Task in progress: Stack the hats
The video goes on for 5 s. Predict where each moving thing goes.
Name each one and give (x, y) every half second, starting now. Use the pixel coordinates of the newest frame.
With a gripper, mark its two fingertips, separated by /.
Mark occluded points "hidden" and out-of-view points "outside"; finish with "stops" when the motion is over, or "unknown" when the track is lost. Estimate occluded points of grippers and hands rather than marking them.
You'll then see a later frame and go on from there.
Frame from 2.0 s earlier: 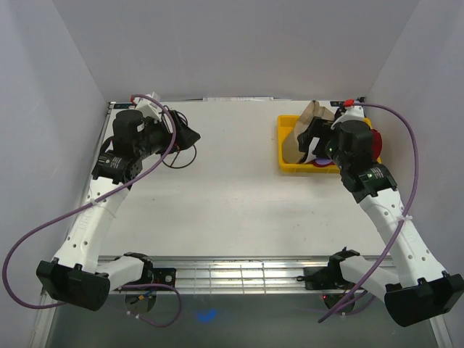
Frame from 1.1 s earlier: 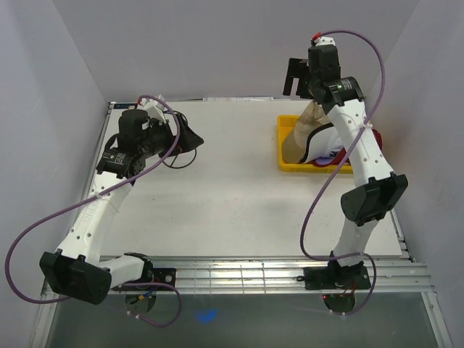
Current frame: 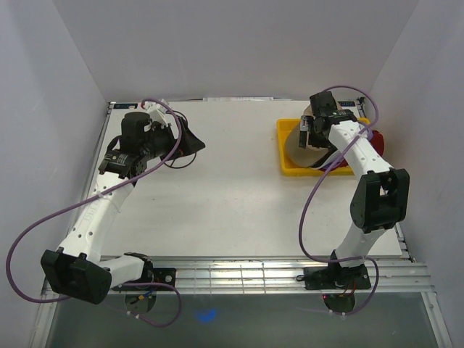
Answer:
tan cap: (308, 137) (304, 139) (304, 139) (305, 137) (309, 124) (305, 115) (298, 123) (290, 125) (286, 127) (261, 112) (214, 89)
robot's left gripper: (184, 149)/(203, 145) (185, 151)/(204, 147) (186, 152)/(205, 148) (187, 153)/(206, 148) (199, 148)/(216, 146) (236, 142)/(254, 144) (274, 137)/(294, 143) (285, 143)/(307, 148) (283, 143)/(291, 144) (279, 139)/(279, 139) (207, 98)/(207, 98)
robot's right gripper: (306, 147)/(328, 149) (307, 131)/(329, 132) (312, 118)/(333, 118) (322, 125)/(329, 125) (322, 111)/(322, 111) (319, 92)/(319, 92) (308, 98)/(308, 98) (301, 104)/(301, 104) (296, 106)/(296, 106) (283, 100)/(300, 105) (272, 85)/(295, 92)

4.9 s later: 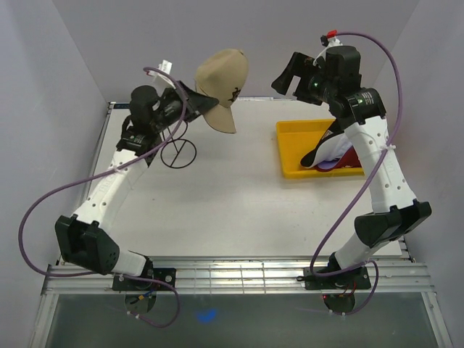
tan cap: (221, 88) (165, 94) (158, 108) (162, 117) (162, 124) (165, 135) (165, 137) (164, 138) (162, 140) (159, 140) (157, 139)
robot's left gripper: (217, 100)/(217, 100) (159, 106)/(159, 106) (148, 116)/(148, 116) (152, 125)/(152, 125) (152, 132)/(152, 132) (156, 150)/(156, 150) (158, 153)/(158, 153) (160, 156)/(157, 151) (158, 159)/(156, 153) (155, 162)/(154, 155) (151, 168)/(152, 155)
robot's right gripper: (273, 85)/(296, 92) (257, 102)/(277, 108) (220, 118)/(236, 123) (191, 133)/(202, 141) (184, 133)/(193, 141) (183, 142)/(191, 149) (185, 148)/(194, 154) (188, 154)/(197, 159) (188, 156)/(197, 161) (189, 159)/(199, 163) (190, 162)/(200, 166)

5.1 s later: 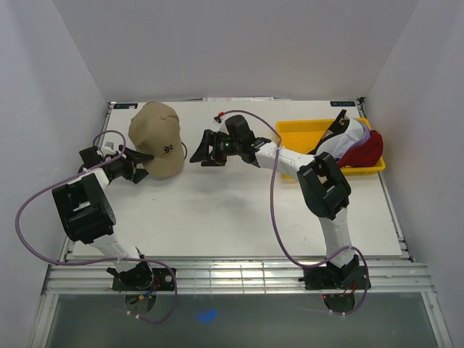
tan cap: (157, 138) (155, 137) (155, 136) (155, 136) (158, 136) (160, 136) (160, 136) (160, 136) (160, 136) (163, 136) (168, 137)
robot's left gripper: (151, 169)/(152, 157) (147, 172)/(151, 159) (148, 180)/(151, 171) (151, 179)/(152, 176) (155, 184)/(156, 181) (154, 177)/(155, 176) (127, 129)/(129, 125) (125, 129)/(128, 124) (131, 130)/(134, 126) (135, 133)/(138, 128) (142, 146)/(145, 142)
robot's right gripper: (190, 161)/(201, 165) (190, 159)/(200, 163) (191, 161)/(202, 164) (193, 162)/(204, 164) (194, 162)/(205, 164) (193, 158)/(205, 160) (186, 139)/(200, 139) (177, 127)/(192, 125) (170, 109)/(186, 107) (177, 110)/(193, 110) (179, 110)/(194, 111)

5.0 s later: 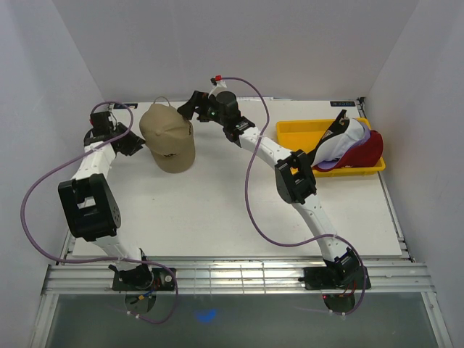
robot's left gripper: (141, 146)/(145, 141) (130, 142)/(135, 135) (119, 114)/(125, 107) (227, 101)/(238, 100) (285, 134)/(293, 135) (310, 137)/(318, 138) (312, 142)/(320, 143) (313, 144)/(319, 145) (316, 144)/(317, 144) stops
robot's right gripper: (179, 110)/(194, 111) (183, 107)/(199, 108) (221, 85)/(239, 88) (306, 115)/(323, 123) (328, 131)/(340, 137) (324, 141)/(335, 147) (323, 142)/(334, 147) (322, 144)/(332, 149) stops

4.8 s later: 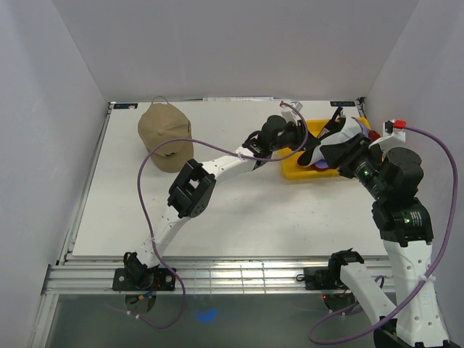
black NY cap: (323, 136) (323, 136) (323, 135) (320, 129) (297, 137) (284, 142) (279, 145) (272, 148) (264, 150) stops
robot's left gripper: (317, 142)/(320, 142) (318, 141)/(318, 141) (316, 139)/(316, 139) (309, 121)/(309, 121) (266, 130)/(266, 130) (255, 146)/(255, 146) (253, 156)/(253, 156) (251, 166)/(251, 166) (251, 169)/(251, 169) (251, 171)/(251, 171) (241, 167)/(241, 167)
robot's right gripper: (321, 146)/(331, 150) (321, 148)/(331, 152) (322, 148)/(332, 152) (323, 146)/(332, 150) (305, 147)/(315, 152) (288, 169)/(299, 178) (282, 178)/(291, 191) (282, 173)/(288, 187) (283, 172)/(289, 185) (277, 174)/(283, 185) (268, 171)/(274, 180)

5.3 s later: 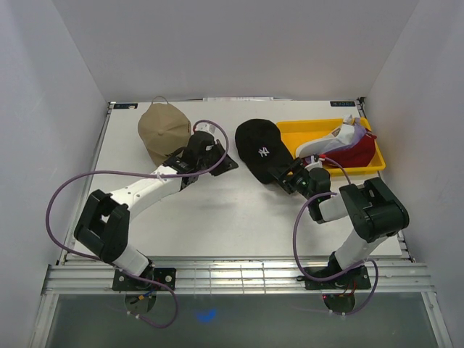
black NY cap: (263, 150) (260, 145) (240, 113) (202, 84) (164, 93) (159, 106) (160, 118) (161, 128) (162, 133) stops
robot's left gripper: (237, 165)/(237, 165) (233, 165)/(233, 165) (229, 129)/(229, 129) (196, 113)/(196, 113) (177, 130)/(177, 130) (181, 138)/(181, 138) (183, 144)/(183, 144) (188, 148)/(188, 148) (193, 151)/(193, 151) stops
robot's right gripper: (268, 168)/(274, 176) (268, 166)/(268, 166) (258, 132)/(258, 132) (207, 104)/(207, 104) (160, 129)/(160, 129) (158, 137)/(158, 137) (157, 150)/(157, 150) (160, 158)/(160, 158) (167, 163)/(167, 163) (167, 166)/(167, 166) (169, 170)/(170, 170)

